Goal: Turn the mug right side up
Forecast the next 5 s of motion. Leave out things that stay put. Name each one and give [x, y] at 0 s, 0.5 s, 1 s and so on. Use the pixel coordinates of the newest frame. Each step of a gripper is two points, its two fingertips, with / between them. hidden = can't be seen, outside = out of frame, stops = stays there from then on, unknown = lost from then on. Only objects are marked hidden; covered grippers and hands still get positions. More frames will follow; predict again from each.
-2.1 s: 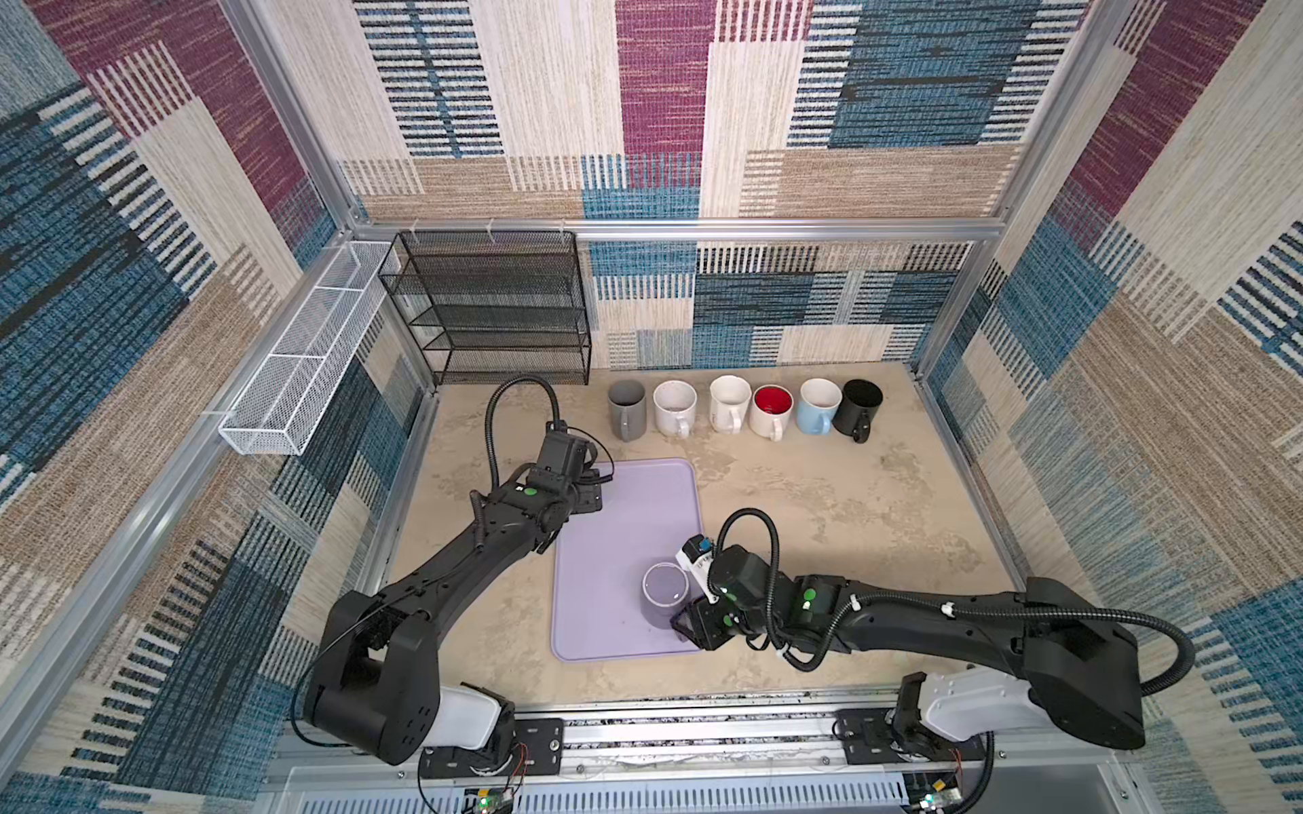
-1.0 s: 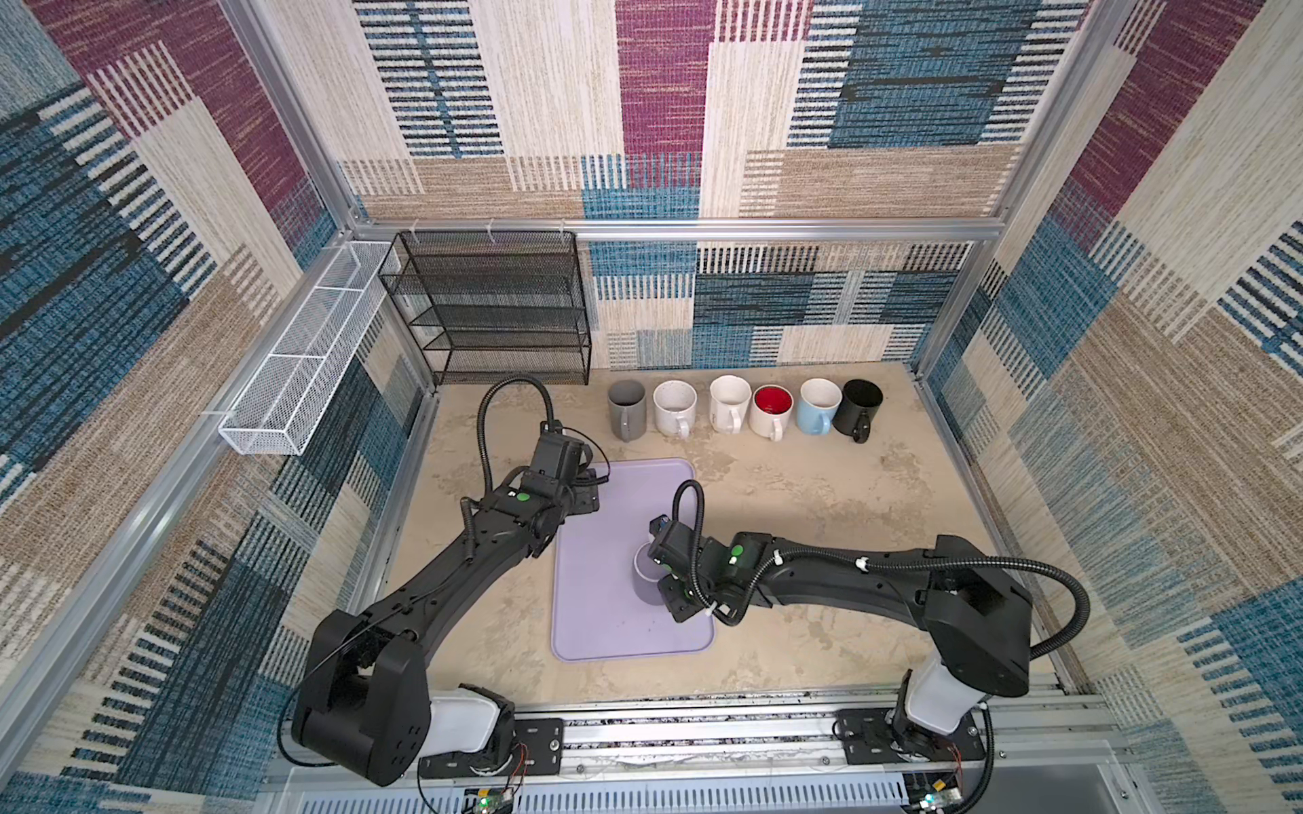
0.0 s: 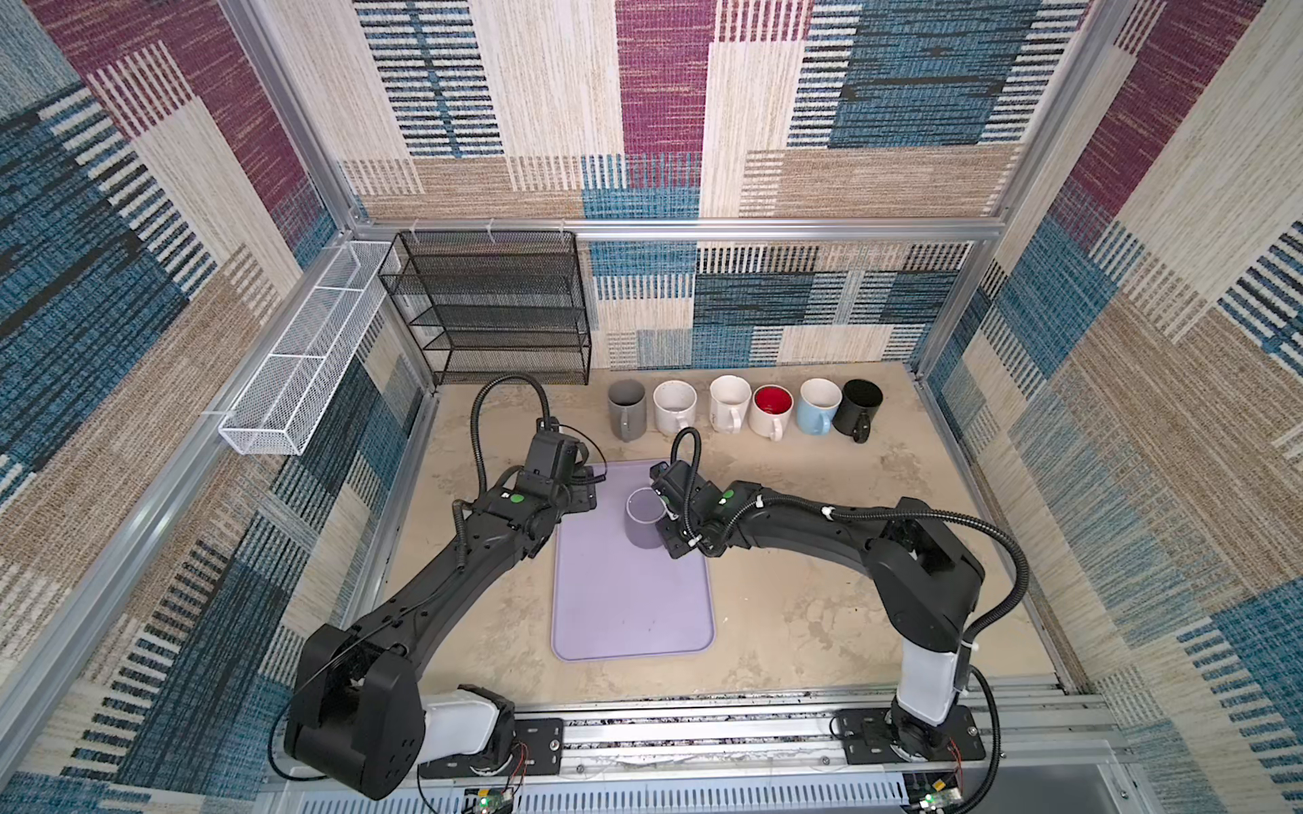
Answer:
lavender mug: [647, 517] [645, 513] [643, 509] [640, 507] [636, 505] [637, 499] [640, 492] [643, 486] [653, 472] [670, 453] [680, 430]
robot's left gripper: [546, 485]/[586, 481] [541, 487]/[581, 482] [540, 488]/[581, 484] [540, 488]/[580, 485] [539, 489]/[580, 485] [540, 489]/[580, 485] [540, 488]/[580, 485] [545, 486]/[584, 484] [550, 486]/[589, 484] [563, 485]/[600, 484] [579, 476]/[612, 475]
robot's right gripper: [668, 535]/[681, 528] [662, 524]/[678, 514] [661, 522]/[672, 513] [657, 522]/[666, 513] [656, 518]/[664, 510] [655, 518]/[661, 511] [656, 517]/[661, 512] [661, 506]/[666, 501] [671, 501]/[676, 498] [682, 477]/[687, 475] [693, 459]/[697, 456]

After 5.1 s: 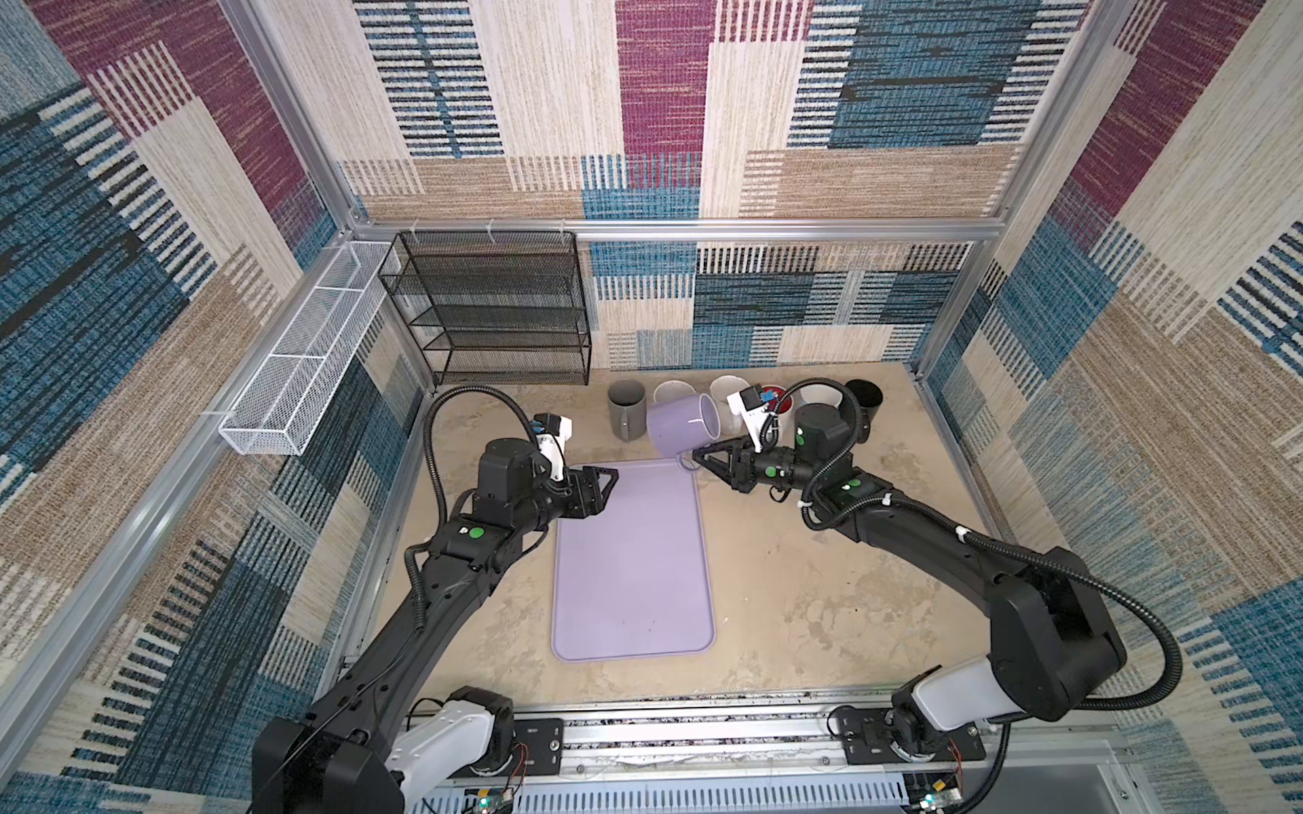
lavender mug: [682, 425] [684, 406] [675, 399] [661, 407] [645, 411] [637, 414] stops
robot's left gripper: [585, 474]/[617, 474] [611, 462]/[632, 464] [624, 454]/[638, 463] [634, 445]/[643, 455] [641, 448]/[649, 458] [640, 447]/[647, 458] [636, 446]/[643, 455] stops
robot's right gripper: [694, 454]/[697, 452] [694, 436]/[697, 433] [687, 432]/[688, 429] [673, 439]/[672, 435] [656, 442]/[656, 438] [649, 446]/[648, 443] [644, 454]/[643, 450] stops

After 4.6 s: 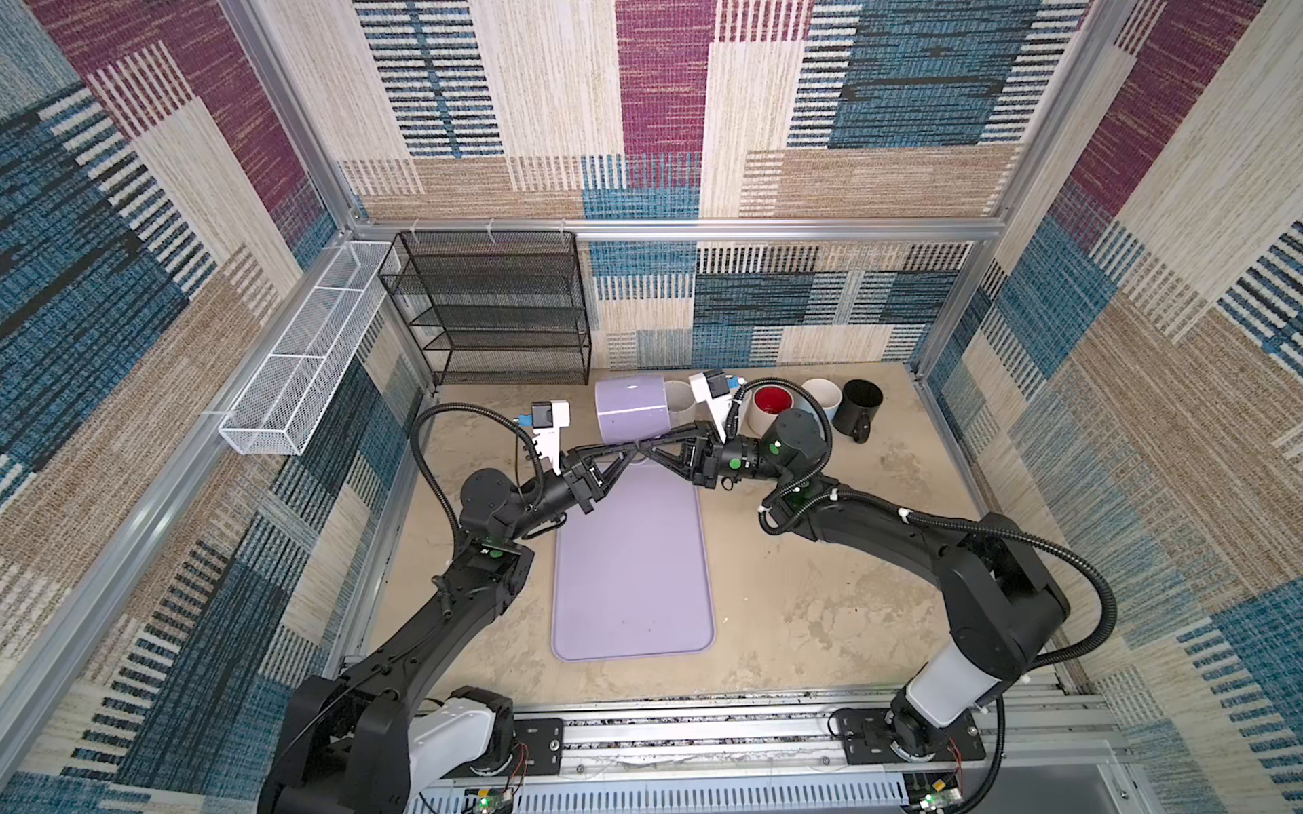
lavender mug: [633, 411] [633, 415] [631, 415] [605, 430] [587, 433] [582, 425] hidden hidden hidden hidden hidden
robot's left gripper: [634, 446]/[636, 447] [633, 450]/[634, 452] [626, 449]/[628, 450] [599, 461]/[603, 460] [578, 461]/[584, 461] [572, 448]/[578, 448] [573, 437]/[578, 437] stops
robot's right gripper: [640, 449]/[640, 445] [642, 459]/[642, 446] [677, 462]/[680, 450] [695, 467]/[701, 456] [700, 475]/[706, 463] [703, 477]/[710, 466] [705, 482]/[712, 471] stops

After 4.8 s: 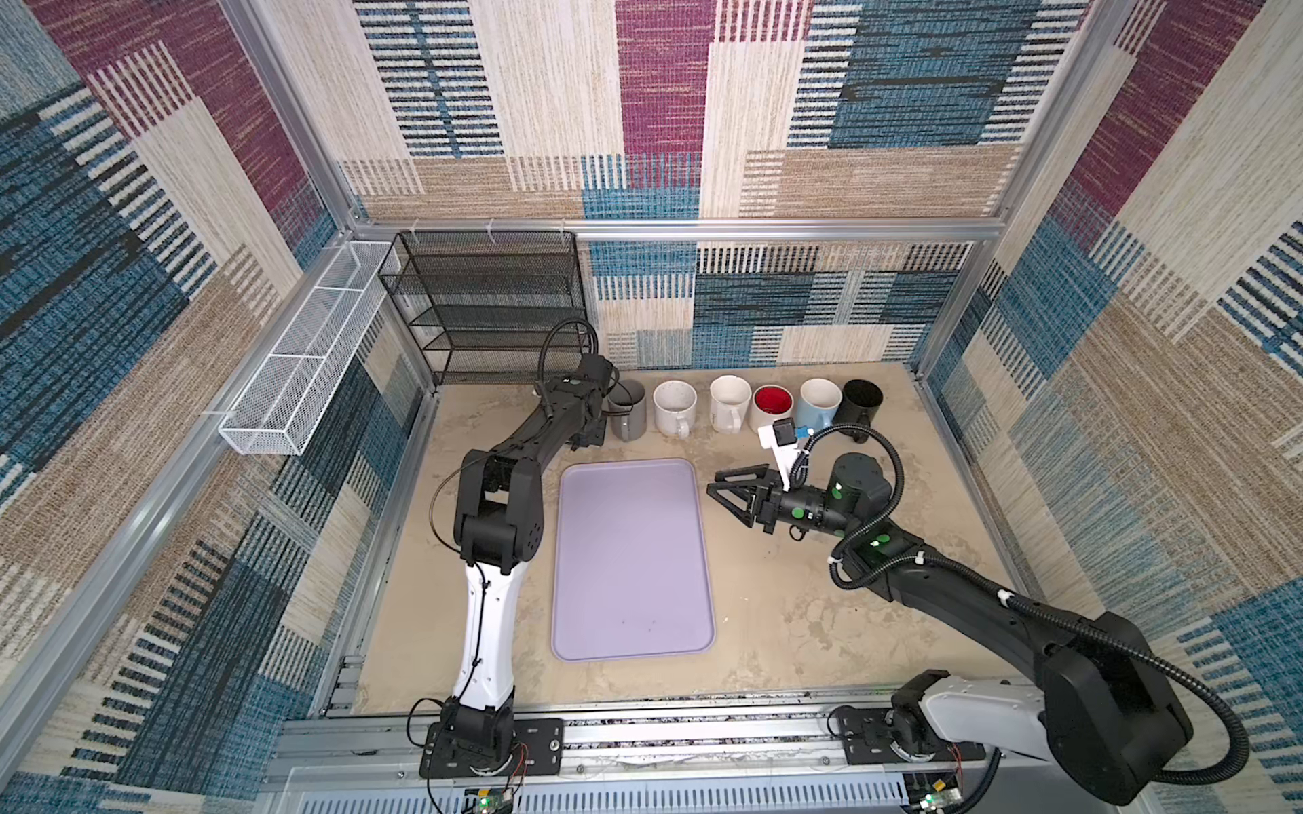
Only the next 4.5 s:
robot's left gripper: [574, 436]/[578, 437] [571, 434]/[582, 436] [562, 428]/[590, 433] [550, 414]/[584, 419] [521, 422]/[564, 425] [476, 488]/[529, 483] [474, 503]/[525, 495] [483, 499]/[533, 493] stops
robot's right gripper: [708, 488]/[716, 478] [708, 487]/[715, 476] [707, 482]/[717, 471] [719, 460]/[742, 450] [756, 437]/[793, 428] [824, 435]/[869, 436] [846, 451]/[893, 455] [856, 477]/[906, 483] [844, 476]/[895, 478] [839, 470]/[889, 470]

